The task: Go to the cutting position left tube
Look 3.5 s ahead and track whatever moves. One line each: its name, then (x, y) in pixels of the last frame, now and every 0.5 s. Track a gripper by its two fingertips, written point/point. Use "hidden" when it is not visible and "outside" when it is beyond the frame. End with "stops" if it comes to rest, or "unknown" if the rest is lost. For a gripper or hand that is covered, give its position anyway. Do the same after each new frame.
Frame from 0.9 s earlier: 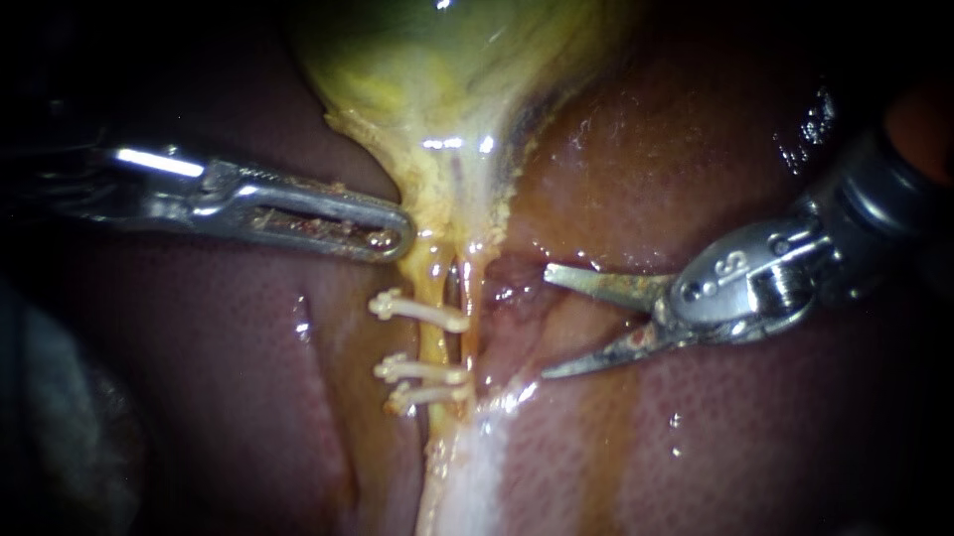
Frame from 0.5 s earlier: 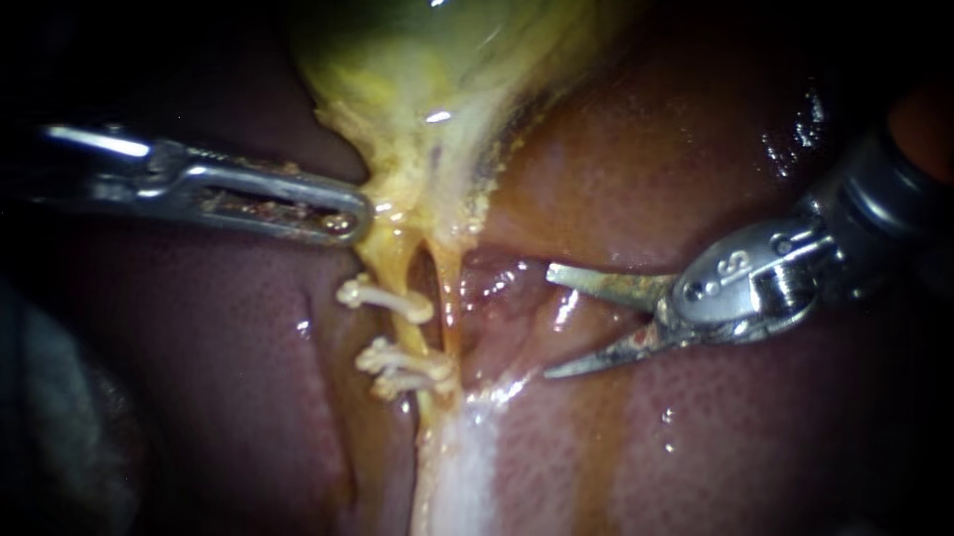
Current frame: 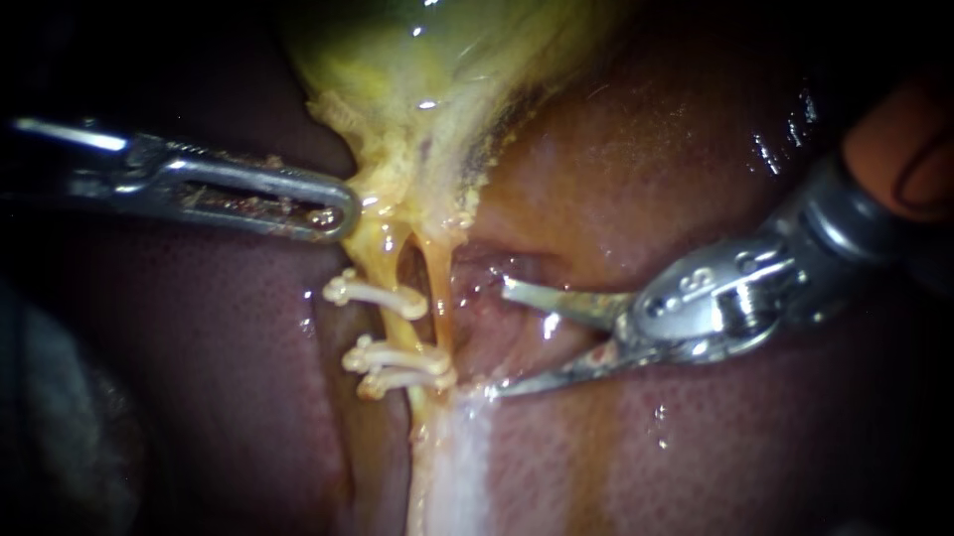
yellow tube with white clips: (400, 328) (400, 328) (400, 328) (396, 330) (389, 333) (379, 335) (369, 334) (364, 333)
right gripper: (504, 287)/(493, 393) (423, 313)/(410, 405) (420, 315)/(394, 399) (410, 324)/(373, 401) (364, 319)/(331, 393) (303, 306)/(282, 377) (273, 303)/(254, 375) (261, 304)/(243, 378)

